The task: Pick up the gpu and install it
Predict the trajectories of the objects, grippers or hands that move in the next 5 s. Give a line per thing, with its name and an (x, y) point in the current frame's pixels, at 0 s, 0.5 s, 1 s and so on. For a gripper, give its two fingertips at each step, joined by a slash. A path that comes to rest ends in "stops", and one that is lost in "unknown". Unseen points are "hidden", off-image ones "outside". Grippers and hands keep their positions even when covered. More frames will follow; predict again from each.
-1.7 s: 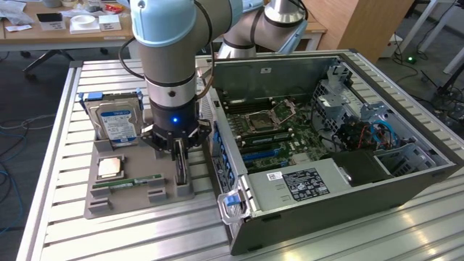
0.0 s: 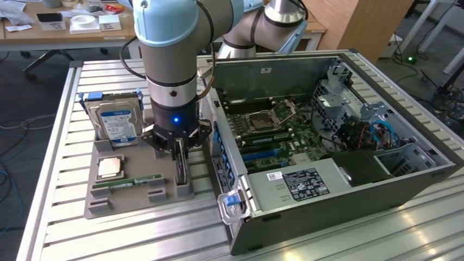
graphics card: (180, 159) (180, 159) (181, 159) (181, 159) (181, 158) (181, 157) (181, 155) (180, 148) (179, 144) (179, 139) (178, 132)
gripper: (186, 157)/(175, 158) (186, 157)/(175, 158) (184, 157)/(176, 158) (184, 157)/(176, 158) (184, 156)/(176, 157) (184, 156)/(176, 157) (184, 153)/(176, 154) (184, 146)/(175, 147) (183, 142)/(175, 143) (183, 138)/(174, 139) (183, 132)/(174, 133)

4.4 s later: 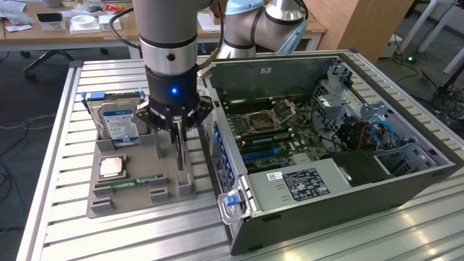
graphics card: (179, 140) (179, 133) (178, 127) (177, 119) (176, 110) (176, 101) (175, 92) (175, 87) (175, 85) stops
gripper: (183, 139)/(174, 140) (183, 133)/(174, 134) (182, 127)/(173, 128) (182, 119)/(173, 120) (181, 110)/(172, 111) (181, 101)/(171, 102) (180, 92)/(170, 93) (180, 87)/(169, 87) stops

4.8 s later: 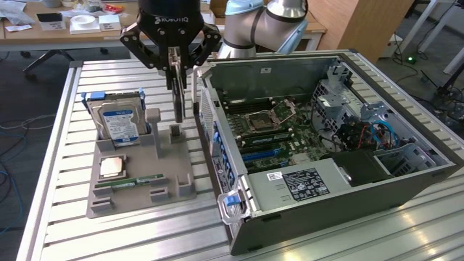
graphics card: (177, 85) (180, 85) (183, 84) (187, 84) (192, 83) (199, 83) (206, 82) (214, 81) (223, 80) (230, 79) (236, 79)
gripper: (182, 86)/(171, 87) (185, 86)/(174, 87) (187, 86)/(177, 87) (190, 86)/(179, 86) (195, 85)/(185, 86) (202, 84)/(192, 85) (210, 83)/(200, 84) (218, 83)/(208, 83) (225, 82)/(215, 82) (231, 81)/(222, 81) (238, 80)/(229, 81)

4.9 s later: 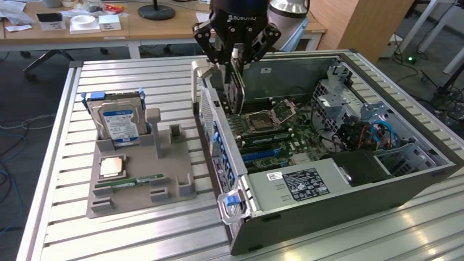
graphics card: (234, 79) (243, 78) (251, 77) (257, 76) (263, 76) (268, 75) (274, 74) (279, 74) (283, 73) (287, 73) (291, 73)
gripper: (237, 80)/(227, 81) (244, 79)/(235, 80) (252, 79)/(243, 79) (258, 78)/(249, 78) (264, 77)/(256, 77) (271, 76)/(262, 76) (276, 75)/(267, 75) (280, 74)/(272, 74) (285, 73)/(277, 74) (289, 73)/(281, 73) (293, 72)/(285, 72)

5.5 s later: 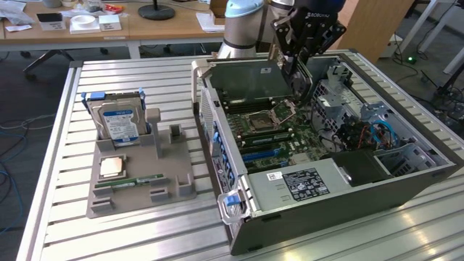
graphics card: (296, 72) (299, 71) (303, 71) (307, 70) (311, 70) (314, 70) (318, 69) (319, 69) (320, 69) (324, 68) (326, 68)
gripper: (297, 71)/(289, 72) (301, 71)/(294, 71) (306, 71)/(298, 71) (311, 70)/(303, 70) (315, 70)/(307, 70) (318, 69)/(311, 70) (322, 69)/(315, 69) (324, 69)/(316, 69) (324, 69)/(317, 69) (328, 68)/(321, 69) (333, 68)/(326, 68)

